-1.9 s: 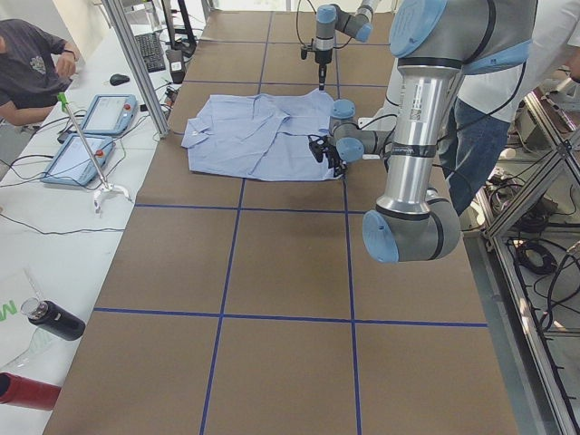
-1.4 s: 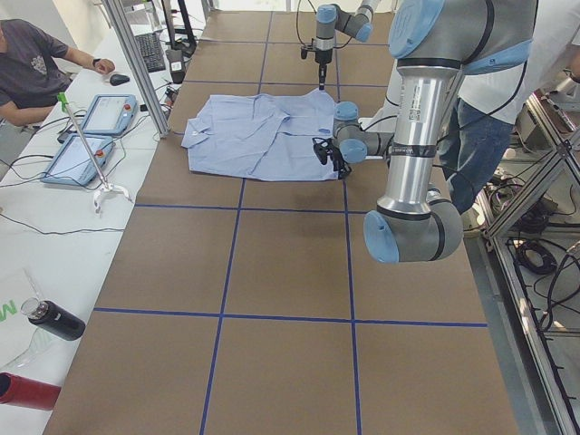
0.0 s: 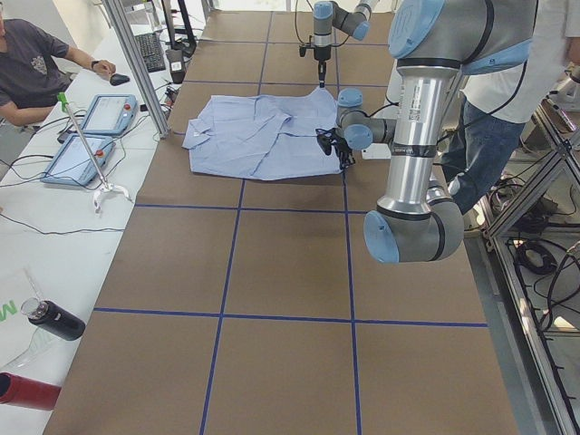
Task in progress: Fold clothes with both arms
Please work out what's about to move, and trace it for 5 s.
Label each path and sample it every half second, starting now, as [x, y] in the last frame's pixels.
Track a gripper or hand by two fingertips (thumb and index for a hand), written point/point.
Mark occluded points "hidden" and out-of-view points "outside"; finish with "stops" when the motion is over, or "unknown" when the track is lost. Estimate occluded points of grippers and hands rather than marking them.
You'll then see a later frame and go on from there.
light blue shirt: [265, 136] [271, 137] [278, 139] [285, 138] [292, 137] [294, 138] [285, 141] [279, 143] [272, 144] [268, 145] [265, 146]
robot's left gripper: [342, 169]/[342, 169] [346, 167]/[346, 167] [360, 163]/[359, 163] [375, 158]/[375, 158] [381, 150]/[380, 150] [370, 145]/[370, 145] [344, 143]/[344, 143] [321, 147]/[321, 147] [296, 149]/[296, 149] [273, 156]/[273, 156] [258, 163]/[258, 163]
robot's right gripper: [322, 88]/[322, 88] [326, 85]/[326, 85] [334, 78]/[334, 78] [344, 70]/[344, 70] [348, 66]/[348, 66] [335, 64]/[335, 64] [315, 66]/[315, 66] [291, 69]/[291, 69] [270, 75]/[270, 75] [255, 77]/[255, 77] [247, 82]/[247, 82]

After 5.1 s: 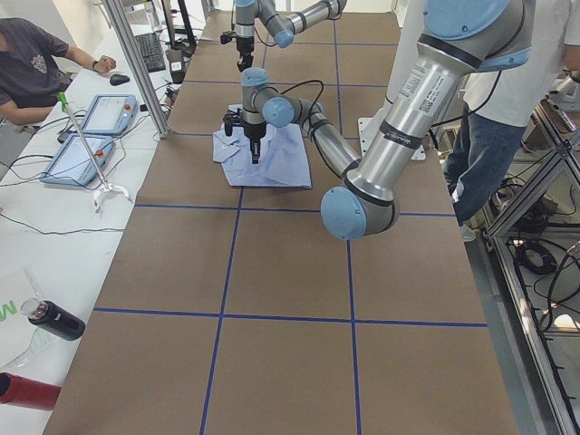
light blue shirt: [265, 146] [264, 146] [264, 146] [264, 147] [264, 147] [264, 147] [264, 147] [264, 147] [264, 147] [266, 143] [276, 134]
robot's left gripper: [255, 164]/[255, 164] [244, 173]/[244, 173] [243, 176]/[243, 175] [241, 177]/[241, 172] [239, 177]/[239, 161] [240, 171]/[240, 154] [243, 165]/[243, 149] stops
robot's right gripper: [246, 82]/[246, 82] [246, 85]/[246, 85] [245, 86]/[245, 86] [241, 88]/[243, 86] [244, 92]/[250, 85] [267, 98]/[271, 91] [276, 101]/[279, 93] [281, 104]/[284, 98] [283, 102]/[283, 101] [291, 97]/[291, 97] [311, 91]/[311, 91]

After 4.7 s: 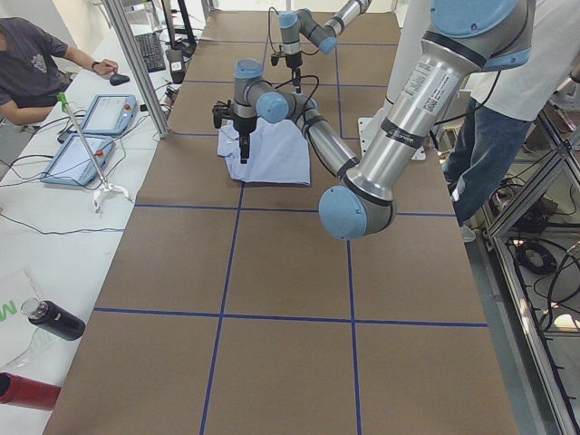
light blue shirt: [267, 141] [282, 129] [295, 121] [307, 117] stops
robot's left gripper: [244, 164]/[243, 147] [244, 162]/[243, 145] [246, 158]/[244, 141] [257, 155]/[256, 139] [297, 145]/[294, 128] [322, 151]/[317, 136] [323, 161]/[317, 147] [324, 165]/[317, 152] [326, 165]/[320, 154] [326, 165]/[321, 156] [324, 160]/[323, 159]
robot's right gripper: [299, 94]/[299, 94] [321, 87]/[321, 87] [351, 82]/[351, 82] [354, 83]/[354, 80] [315, 71]/[318, 67] [298, 62]/[302, 60] stops

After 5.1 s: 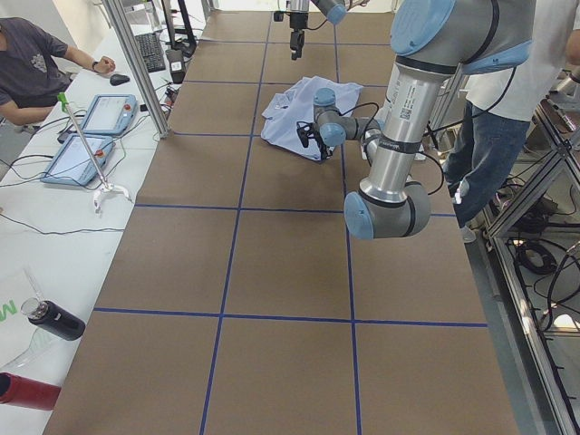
light blue shirt: [308, 117] [304, 121] [299, 126] [288, 128] [278, 130] [272, 131] stops
robot's left gripper: [323, 159]/[323, 159] [314, 157]/[314, 156] [275, 156]/[275, 156] [240, 149]/[240, 149] [219, 148]/[219, 148] [215, 146]/[215, 144] [215, 145]/[215, 130] [229, 128]/[228, 109] [231, 125]/[230, 106] stops
robot's right gripper: [294, 62]/[299, 59] [293, 61]/[298, 59] [292, 60]/[297, 58] [290, 60]/[295, 57] [289, 60]/[294, 57] [287, 63]/[292, 60] [288, 74]/[291, 69] [295, 91]/[296, 84] [296, 107]/[297, 99] [298, 112]/[299, 106] [299, 118]/[300, 113]

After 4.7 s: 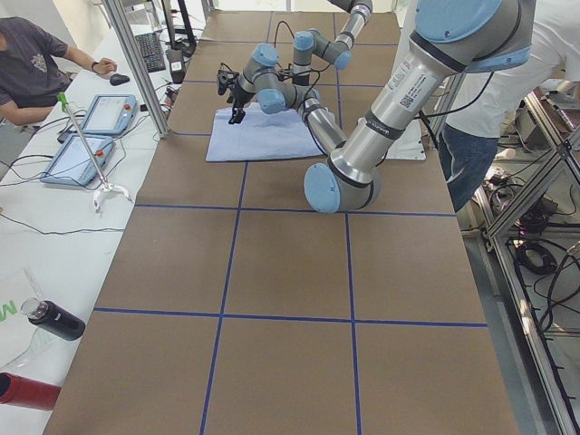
robot's left gripper: [231, 124]/[230, 105] [231, 122]/[230, 103] [231, 120]/[230, 101] [231, 120]/[230, 102] [231, 118]/[230, 100] [232, 117]/[231, 98] stops
robot's right gripper: [298, 115]/[299, 110] [300, 119]/[301, 114] [301, 117]/[301, 117] [303, 115]/[303, 115] [304, 104]/[304, 104] [303, 101]/[303, 101] [300, 109]/[300, 108] [305, 112]/[305, 111] [312, 114]/[312, 111] [315, 118]/[315, 115] [317, 120]/[318, 118]

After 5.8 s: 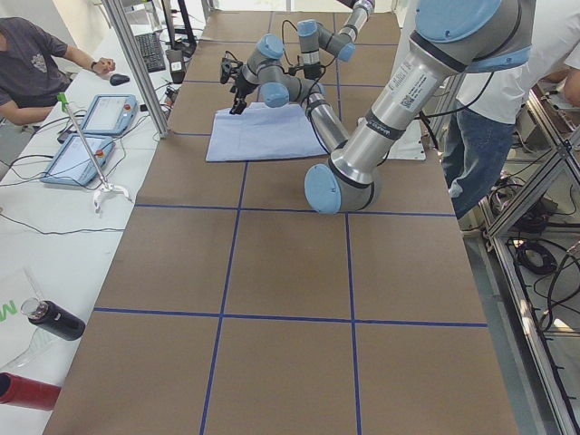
human hand with wristwatch: [104, 72]/[113, 70] [102, 70]/[110, 68] [100, 68]/[107, 67] [87, 59]/[92, 57] [39, 23]/[36, 18] [13, 14]/[6, 9] [12, 22]/[5, 18] [19, 25]/[12, 20] [23, 29]/[17, 24] [19, 37]/[12, 37] [14, 44]/[8, 51]
robot's right gripper: [317, 108]/[317, 108] [318, 105]/[318, 105] [318, 111]/[319, 105] [303, 104]/[305, 95] [286, 96]/[286, 88] [279, 103]/[277, 96] [277, 108]/[276, 101] [275, 107]/[275, 100] [274, 113]/[275, 106] [276, 116]/[276, 109] [276, 116]/[276, 113]

